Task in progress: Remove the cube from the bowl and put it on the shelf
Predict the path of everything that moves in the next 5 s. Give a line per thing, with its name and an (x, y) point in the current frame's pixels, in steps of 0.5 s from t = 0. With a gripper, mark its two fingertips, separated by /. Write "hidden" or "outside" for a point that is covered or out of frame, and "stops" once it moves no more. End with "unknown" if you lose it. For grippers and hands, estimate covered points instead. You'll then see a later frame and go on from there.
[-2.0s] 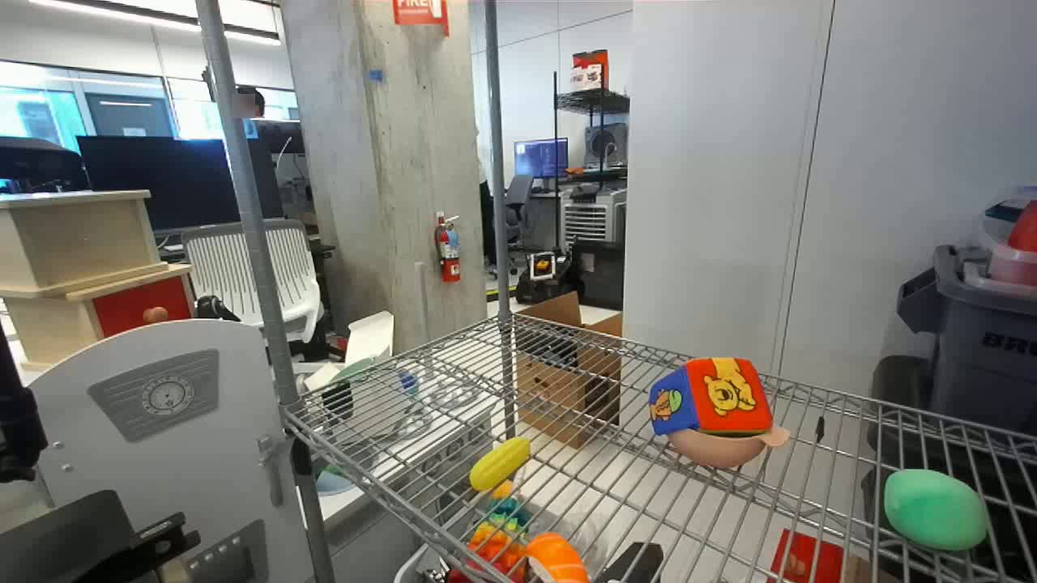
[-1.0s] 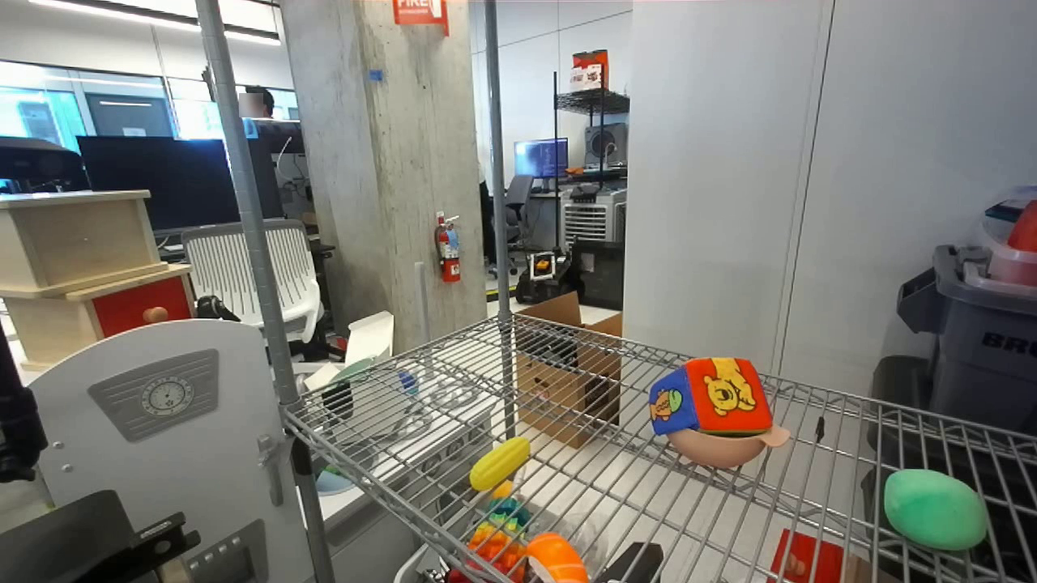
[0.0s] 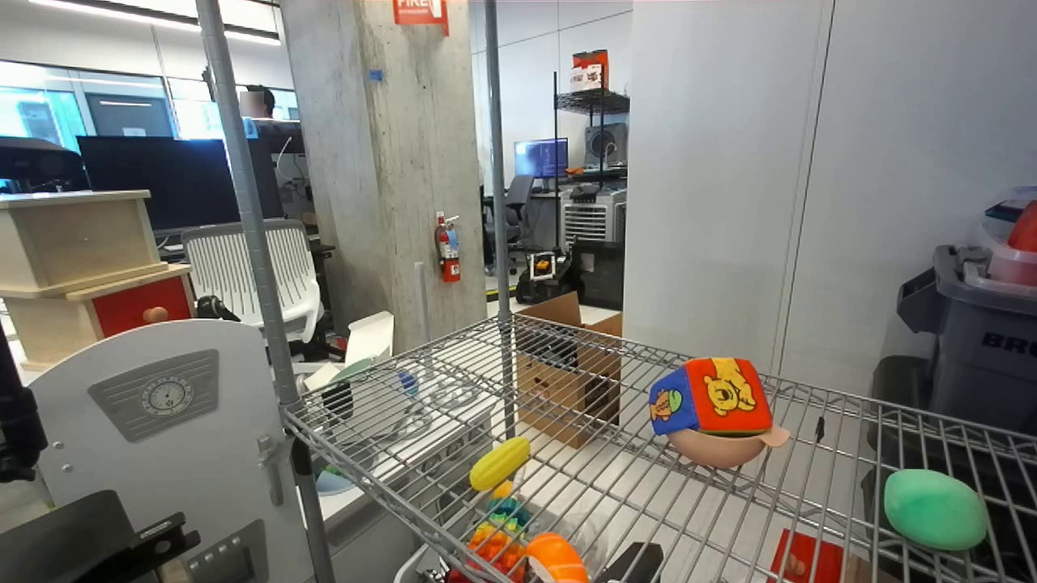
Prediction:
gripper: outside outside (608, 77)/(535, 65) (753, 132)/(681, 108) (781, 250)/(722, 211) (769, 326)/(728, 282) (730, 380)/(707, 336) (727, 399)/(710, 355) (721, 380)/(708, 338) (710, 374)/(704, 334) (722, 390)/(715, 348)

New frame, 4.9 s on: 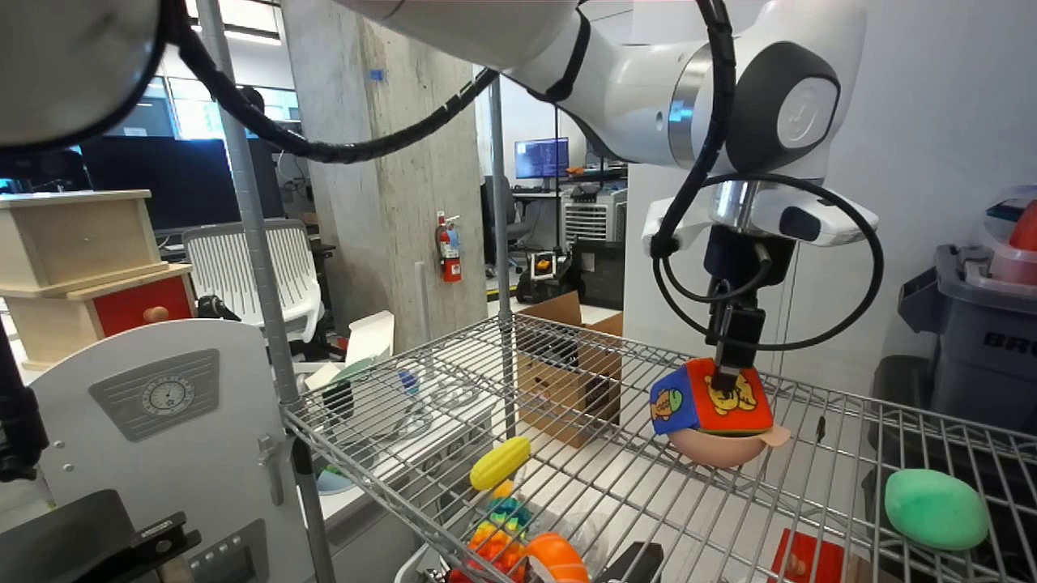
colorful plush cube: (711, 402) (710, 404) (698, 395) (650, 341) (587, 275) (547, 292) (538, 327) (554, 366) (567, 382) stops
pink bowl: (718, 432) (718, 435) (710, 429) (675, 410) stops
gripper: (720, 387)/(714, 346) (729, 404)/(724, 377) (717, 386)/(716, 378) (669, 332)/(669, 328) (609, 257)/(609, 254) (560, 270)/(560, 267) (551, 321)/(551, 319) (574, 354)/(574, 351) (573, 362)/(575, 346) (566, 335)/(568, 311) (557, 281)/(555, 257)

